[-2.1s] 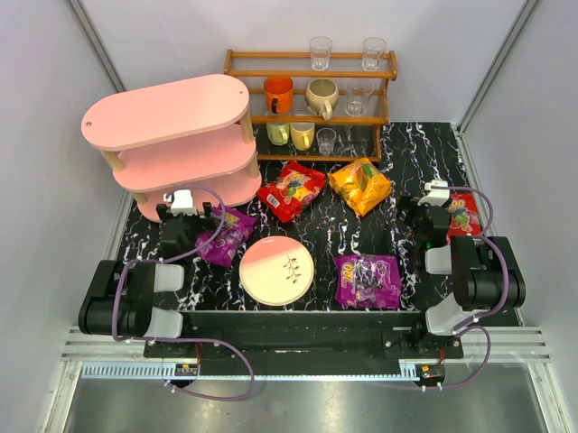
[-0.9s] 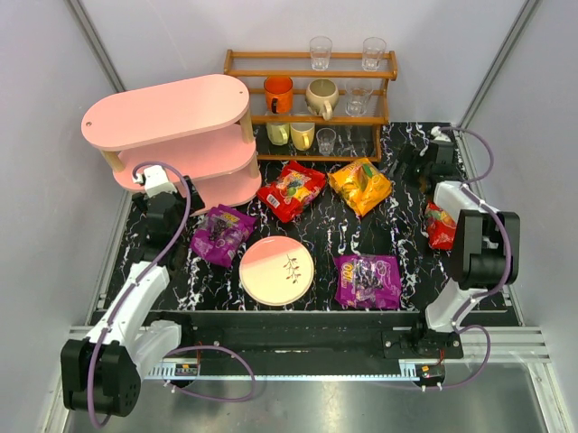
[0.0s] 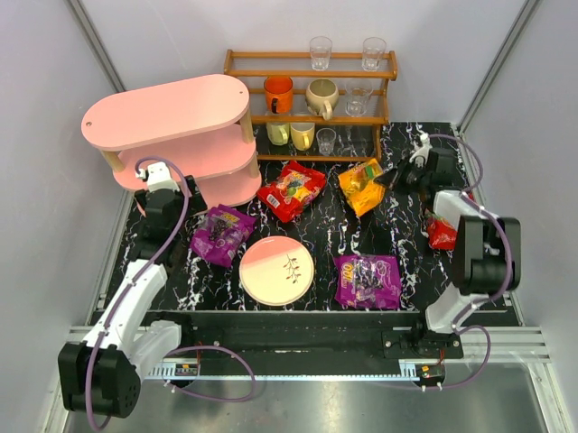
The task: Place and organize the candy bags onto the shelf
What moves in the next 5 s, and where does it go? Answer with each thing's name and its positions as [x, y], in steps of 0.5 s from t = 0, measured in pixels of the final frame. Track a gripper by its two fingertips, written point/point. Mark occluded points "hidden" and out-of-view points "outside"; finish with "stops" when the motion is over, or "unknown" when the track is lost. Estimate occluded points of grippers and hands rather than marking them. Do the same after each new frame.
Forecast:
orange candy bag: [362, 187] [327, 179] [291, 111] [238, 82] [194, 98] [175, 109] [171, 112] stops
red candy bag: [292, 190] [292, 190] [292, 190] [292, 190] [292, 190] [292, 190] [292, 190] [292, 190] [290, 190] [299, 197] [334, 220]
robot's left gripper: [164, 200]/[194, 190] [171, 196]/[202, 189] [168, 195]/[199, 188] [168, 197]/[200, 191] [164, 198]/[196, 192] [162, 200]/[195, 193] [160, 204]/[192, 196] [162, 210]/[194, 200] [171, 210]/[201, 202] [172, 211]/[203, 203] [175, 212]/[205, 205]
robot's right gripper: [376, 180]/[376, 180] [347, 166]/[347, 166] [311, 93]/[311, 93] [241, 69]/[241, 69] [199, 88]/[199, 88] [175, 105]/[199, 98] [262, 96]/[290, 92] [314, 167]/[335, 174] [307, 185]/[324, 198] [307, 195]/[307, 195] [344, 207]/[344, 207]

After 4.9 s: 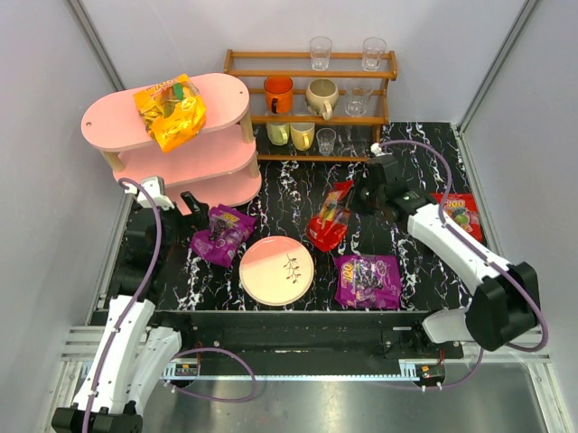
red candy bag: [331, 217] [355, 237] [346, 228] [332, 231] [319, 235] [310, 239] stops
robot's left gripper: [175, 212]/[205, 204] [177, 213]/[206, 206] [175, 214]/[205, 208] [175, 219]/[205, 212] [177, 221]/[207, 214] [181, 221]/[210, 215] [194, 231]/[218, 222] [217, 243]/[237, 232] [253, 250]/[277, 243] [273, 234]/[297, 226] [286, 242]/[304, 236]
robot's right gripper: [340, 205]/[340, 205] [371, 221]/[371, 221] [350, 207]/[350, 207] [322, 210]/[322, 210] [267, 240]/[277, 242] [313, 204]/[334, 207] [326, 223]/[343, 229] [330, 236]/[330, 237] [330, 237]/[330, 237] [329, 242]/[329, 242] [328, 243]/[328, 243]

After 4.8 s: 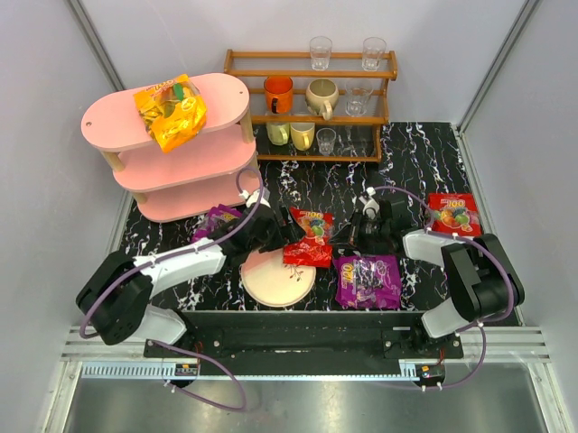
red candy bag: [308, 238] [307, 238] [307, 238] [297, 229] [273, 213] [237, 194] [228, 185] [222, 171] [214, 166] [203, 163] [186, 163]
robot's left gripper: [281, 240]/[304, 232] [289, 252]/[305, 247] [295, 254]/[299, 253] [290, 245]/[290, 245] [260, 231]/[260, 231] [229, 210]/[229, 210] [211, 194]/[211, 194] [203, 178]/[203, 178] [196, 170]/[196, 170] [184, 172]/[184, 172] [167, 170]/[167, 170]
robot's right gripper: [328, 243]/[328, 243] [328, 243]/[328, 243] [327, 241]/[327, 241] [322, 232]/[322, 232] [294, 212]/[294, 212] [264, 185]/[264, 185] [251, 176]/[251, 176] [243, 159]/[243, 159] [237, 154]/[237, 154] [228, 156]/[228, 156] [244, 160]/[251, 161]

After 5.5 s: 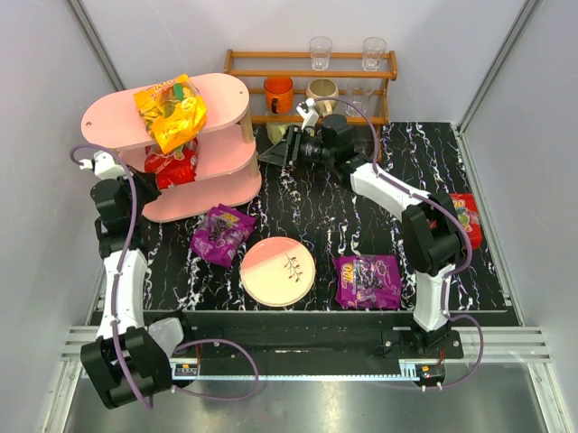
red candy bag: [172, 163] [183, 161] [194, 158] [204, 156] [191, 158] [178, 161] [164, 163] [153, 164] stops
robot's left gripper: [152, 173]/[152, 173] [148, 173]/[148, 173] [178, 170]/[178, 170] [199, 168]/[199, 168] [172, 171]/[172, 171] [158, 173]/[158, 173] [146, 174]/[146, 174] [136, 175]/[136, 175] [131, 174]/[134, 172] [114, 173]/[136, 162] [151, 205]/[176, 193]
robot's right gripper: [261, 159]/[268, 159] [268, 166]/[274, 167] [276, 165]/[282, 166] [280, 164]/[286, 166] [280, 167]/[285, 168] [280, 168]/[286, 169] [282, 168]/[288, 170] [283, 167]/[288, 169] [285, 168]/[290, 170] [295, 170]/[300, 173] [367, 159]/[383, 173]

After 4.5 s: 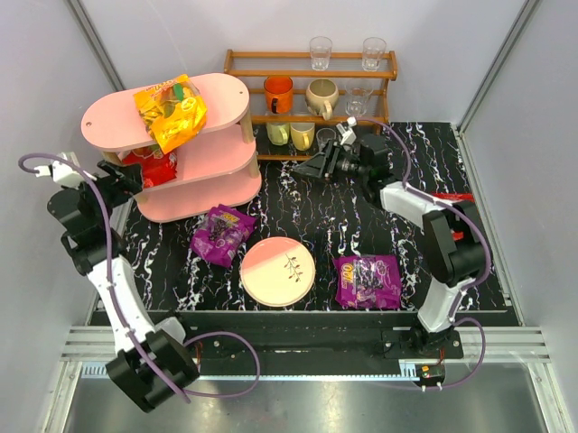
red candy bag: [453, 221] [453, 221] [453, 221] [453, 221] [449, 219] [423, 206] [376, 195] [324, 194] [269, 161] [235, 166] [220, 162]
robot's left gripper: [114, 175]/[137, 164] [153, 206]/[179, 194] [180, 221]/[205, 213] [181, 222]/[206, 214] [181, 222]/[206, 214] [183, 223]/[207, 215] [203, 225]/[224, 222] [224, 236]/[241, 234] [195, 233]/[214, 225] [167, 247]/[189, 231] [149, 255]/[173, 235]
robot's right gripper: [297, 169]/[302, 172] [377, 161]/[394, 176] [442, 201]/[462, 223] [464, 209]/[484, 231] [458, 211]/[474, 231] [438, 212]/[438, 212] [385, 192]/[385, 192] [336, 189]/[336, 189] [280, 154]/[280, 154] [244, 159]/[244, 159] [227, 152]/[227, 152]

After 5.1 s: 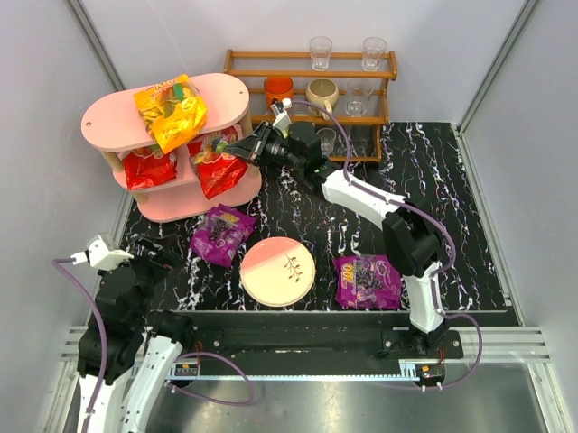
red candy bag: [218, 161] [212, 156] [209, 152] stops
robot's right gripper: [225, 150]/[225, 150] [218, 141]/[218, 141] [214, 138]/[214, 138] [213, 138]/[213, 138] [219, 150]/[226, 156] [257, 159]/[265, 163] [250, 219]/[259, 221] [231, 245]/[244, 247] [230, 238]/[230, 238] [247, 217]/[249, 219] [230, 223]/[246, 228]

